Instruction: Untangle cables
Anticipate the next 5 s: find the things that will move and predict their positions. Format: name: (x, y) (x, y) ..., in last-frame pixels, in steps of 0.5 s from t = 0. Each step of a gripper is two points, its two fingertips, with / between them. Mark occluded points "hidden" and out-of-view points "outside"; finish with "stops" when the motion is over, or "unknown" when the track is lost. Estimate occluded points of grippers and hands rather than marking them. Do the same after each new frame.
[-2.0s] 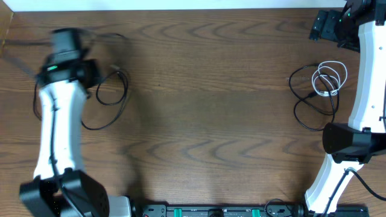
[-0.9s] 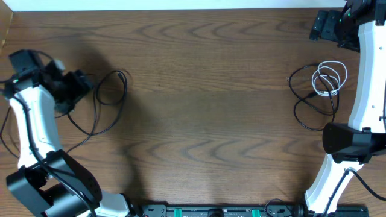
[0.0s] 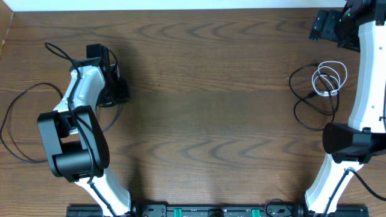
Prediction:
long black cable: (64, 116) (48, 123) (36, 133) (36, 136) (38, 140) stops
robot's left gripper: (117, 101)/(123, 100) (78, 114)/(79, 113) (55, 124)/(56, 123) (38, 141)/(58, 129) (30, 116)/(52, 99) (121, 76)/(142, 66) (172, 97)/(200, 100) (174, 114)/(202, 118) stops
robot's right gripper: (317, 35)/(354, 46) (317, 35)/(354, 46) (317, 35)/(354, 46) (317, 35)/(354, 46) (317, 35)/(354, 46) (317, 35)/(354, 46) (317, 35)/(354, 46) (318, 32)/(356, 41) (306, 44)/(342, 50) (326, 91)/(360, 101) (321, 100)/(335, 105)

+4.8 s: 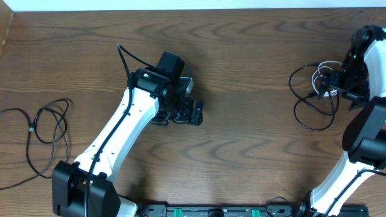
short black cable: (314, 97) (312, 93) (293, 77) (253, 59) (223, 76) (196, 97) (185, 106) stops
robot's left gripper: (174, 115)/(202, 119) (174, 115)/(202, 119) (174, 114)/(202, 118) (174, 111)/(203, 112) (146, 112)/(173, 102) (140, 111)/(166, 99) (135, 110)/(161, 97) (133, 104)/(156, 88) (135, 101)/(153, 88) (138, 104)/(154, 93) (145, 98)/(146, 97)
robot's right gripper: (320, 98)/(349, 108) (322, 106)/(322, 106) (302, 60)/(302, 60) (251, 32)/(251, 32) (225, 45)/(225, 45) (179, 85)/(207, 81) (193, 82)/(223, 79) (198, 84)/(228, 81) (194, 88)/(224, 83) stops

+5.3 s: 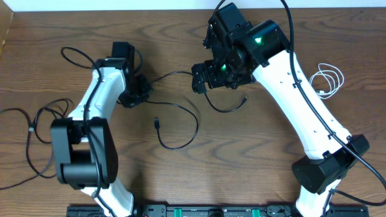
short black cable: (185, 106) (137, 74) (95, 45) (100, 43) (63, 46) (58, 47) (58, 47) (58, 47) (58, 47) (57, 45) (32, 59)
robot's left gripper: (144, 97)/(145, 96) (110, 26)/(111, 25) outside outside outside/(5, 21) (7, 53)/(24, 33) (32, 44)/(57, 35) (28, 65)/(48, 60) (32, 67)/(43, 64) (38, 71)/(39, 70) outside
robot's right gripper: (194, 87)/(224, 82) (191, 93)/(222, 86) (191, 102)/(220, 96) (191, 103)/(220, 97) (191, 103)/(219, 96) (192, 104)/(220, 98) (195, 104)/(224, 98) stops

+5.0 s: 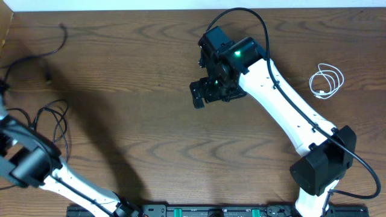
short black cable: (33, 57) (23, 68) (24, 68) (24, 68) (24, 68) (24, 68) (23, 69) (25, 70) (25, 73) stops
robot's left gripper: outside outside (12, 71)/(31, 59) outside/(5, 87) outside/(12, 85) outside/(6, 96) (7, 79)/(8, 78) (18, 74)/(40, 58) (4, 51)/(29, 33) (103, 35)/(124, 20) (173, 71)/(200, 65)
robot's right gripper: (195, 103)/(224, 97) (195, 103)/(224, 97) (196, 107)/(225, 100) (197, 110)/(225, 104) (196, 109)/(224, 103) (195, 110)/(223, 103) (195, 109)/(223, 103) (196, 111)/(225, 105) (218, 104)/(248, 102) (274, 85)/(303, 95) (300, 81)/(331, 92)

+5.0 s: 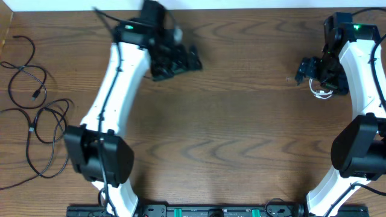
white cable: (326, 81) (326, 81) (326, 82) (323, 77) (307, 57) (299, 78) (273, 69) (288, 48) (270, 94) (278, 110) (254, 94)
robot's left gripper: (175, 73)/(202, 68) (182, 82)/(211, 83) (181, 82)/(211, 83) (181, 81)/(211, 82) (181, 81)/(211, 82) (182, 81)/(211, 79) (181, 84)/(211, 81) (181, 84)/(211, 81) (181, 83)/(211, 80) (182, 83)/(212, 79) (189, 84)/(219, 79)
robot's right gripper: (301, 80)/(332, 91) (302, 71)/(329, 81) (315, 77)/(330, 83) (312, 78)/(312, 78) (337, 17)/(337, 17) (302, 62)/(302, 62) (304, 78)/(304, 78) (283, 21)/(283, 21) (293, 75)/(293, 75) (285, 71)/(285, 71) (267, 58)/(267, 58)

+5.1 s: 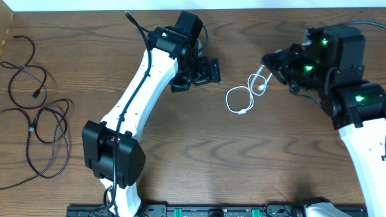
white cable: (250, 91) (234, 89) (218, 86) (211, 87) (210, 86) (216, 81) (213, 82) (213, 83) (213, 83) (212, 83) (210, 81)
robot's left gripper: (190, 85)/(219, 79) (192, 84)/(220, 71) (205, 90)/(230, 72) (209, 91)/(231, 73) (211, 89)/(229, 75) (212, 88)/(228, 76) (214, 87)/(226, 77) (215, 86)/(225, 78) (217, 85)/(223, 79) (218, 84)/(222, 80) (220, 82)/(221, 81)
robot's right gripper: (261, 57)/(261, 57) (217, 64)/(217, 64) (216, 59)/(216, 59) (209, 57)/(209, 57) stops

